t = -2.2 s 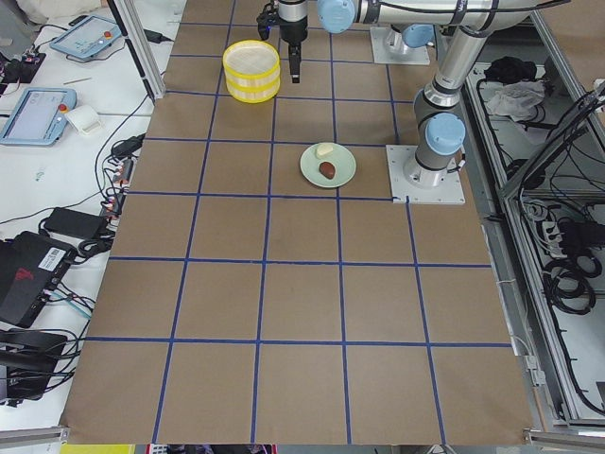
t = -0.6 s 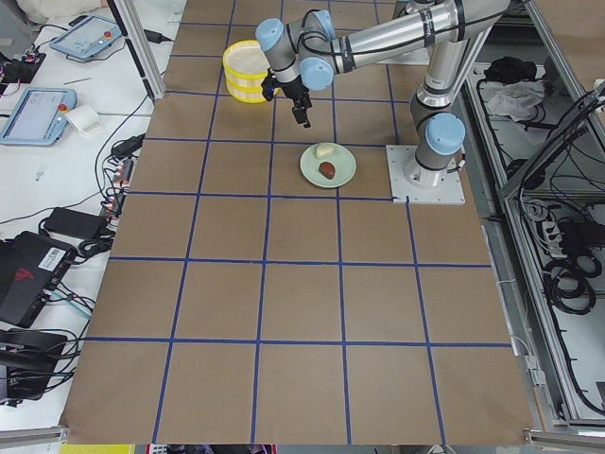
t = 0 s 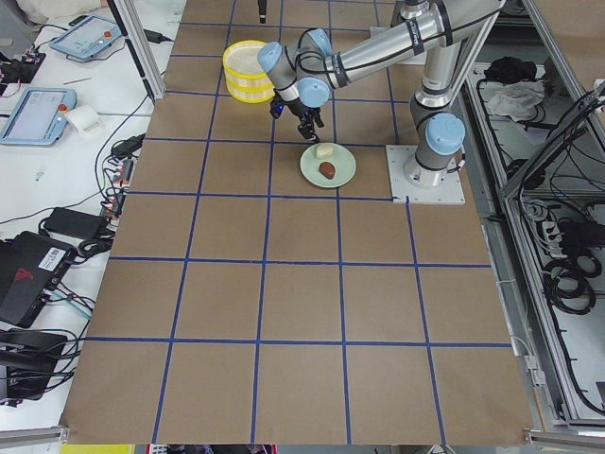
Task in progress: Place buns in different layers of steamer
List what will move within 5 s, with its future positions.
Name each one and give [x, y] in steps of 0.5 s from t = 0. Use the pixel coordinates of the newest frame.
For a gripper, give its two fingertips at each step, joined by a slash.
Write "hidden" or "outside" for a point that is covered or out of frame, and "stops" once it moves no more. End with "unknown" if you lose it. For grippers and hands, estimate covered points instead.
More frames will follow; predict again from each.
white bun: [324, 150] [324, 150] [324, 150] [324, 150] [324, 150] [324, 150] [324, 151] [324, 151] [315, 142] [304, 133] [292, 120]
yellow steamer layer: [251, 64] [251, 64] [251, 64] [251, 64] [251, 64] [249, 63] [249, 52] [250, 35] [254, 25] [257, 16] [260, 10]
robot's left gripper: [318, 142]/[322, 128] [315, 148]/[319, 134] [316, 152]/[319, 138] [318, 154]/[321, 140] [318, 155]/[321, 141] [317, 156]/[320, 142] [317, 155]/[320, 142] [318, 153]/[320, 146] [314, 147]/[314, 147] [304, 138]/[304, 138] [288, 115]/[288, 115]
robot's right gripper: [263, 24]/[263, 12] [252, 44]/[254, 32] [251, 53]/[253, 41] [251, 54]/[253, 45] [252, 52]/[252, 49] [251, 50]/[252, 49] [249, 41]/[249, 40] [251, 21]/[251, 20] [256, 4]/[256, 3] outside outside

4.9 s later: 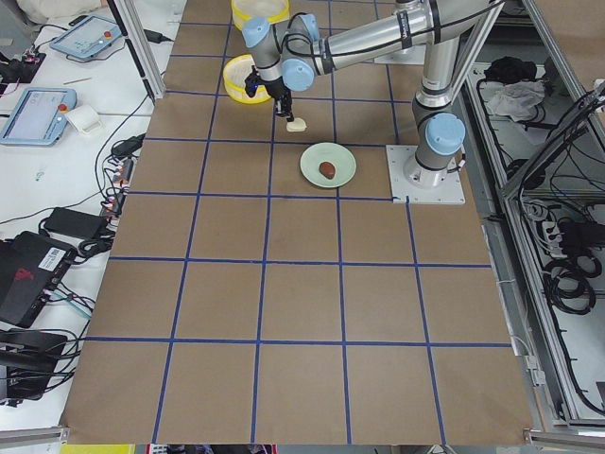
white bun: [296, 125] [278, 103] [261, 81] [254, 77] [250, 79] [247, 80] [249, 81] [253, 79] [256, 78] [258, 78] hidden
yellow steamer layer: [260, 9] [260, 11] [260, 12] [260, 13] [261, 13] [261, 13] [261, 14] [261, 14] [257, 18] [249, 29] [248, 42]
robot's left gripper: [291, 121]/[291, 121] [273, 96]/[273, 96] [256, 74]/[256, 74] [247, 66]/[247, 66] [244, 62]/[244, 62] [243, 67]/[243, 67] [245, 72]/[245, 70] [243, 73]/[242, 55] [251, 85]/[250, 64] [267, 95]/[266, 75] [296, 118]/[300, 100]
robot's right gripper: outside outside outside outside outside outside outside outside [258, 3]/[258, 2] [252, 18]/[252, 17] [249, 36]/[250, 35]

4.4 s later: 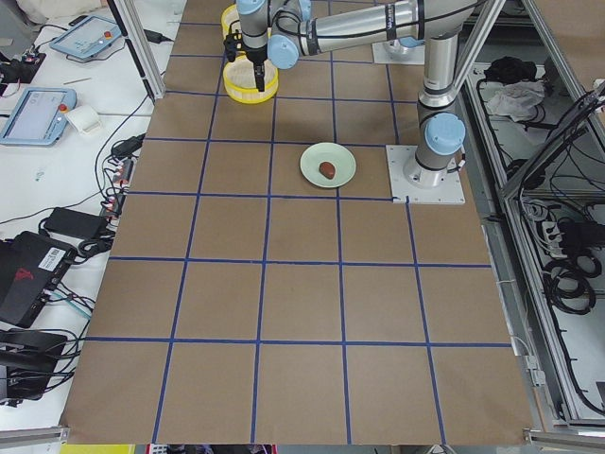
brown bun: [327, 170] [327, 170] [327, 170] [327, 170] [327, 170] [327, 170] [327, 170] [327, 170] [327, 170] [327, 169] [318, 159]
yellow steamer layer: [250, 26] [248, 39] [247, 52] [246, 61] stops
robot's left gripper: [262, 92]/[261, 72] [292, 114]/[295, 95] [312, 132]/[320, 115] [321, 146]/[329, 130] [318, 156]/[326, 140] [319, 162]/[326, 148] [318, 167]/[325, 154] [321, 169]/[328, 156] [322, 170]/[329, 157] [322, 171]/[328, 160] [323, 166]/[325, 164]
robot's right gripper: [253, 14]/[253, 13] [249, 34]/[250, 33] [249, 43]/[250, 42] [251, 46]/[252, 45] [253, 47]/[254, 46] stops

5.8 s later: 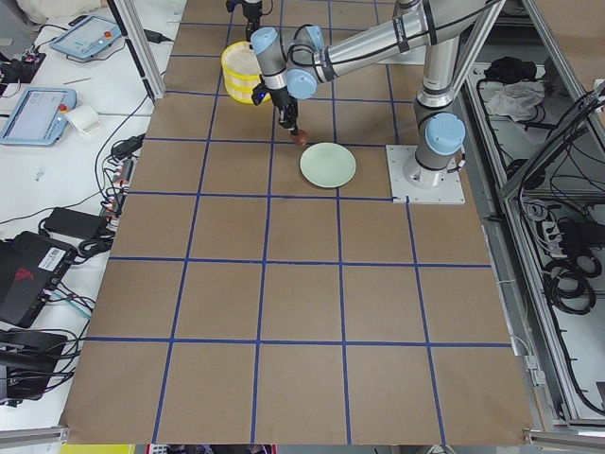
brown bun: [299, 137] [283, 110] [268, 83] [258, 63] [250, 48] [250, 59] [256, 62] stops
robot's left gripper: [295, 134]/[295, 133] [281, 118]/[282, 116] [266, 84]/[267, 83] [251, 52]/[251, 50] [247, 46]/[247, 45] [246, 55]/[246, 53] [247, 60]/[245, 41] [256, 73]/[255, 52] [284, 83]/[283, 64] [297, 86]/[294, 68] [298, 90]/[293, 72]
robot's right gripper: [253, 49]/[255, 43] [255, 22]/[259, 12] outside outside outside stops

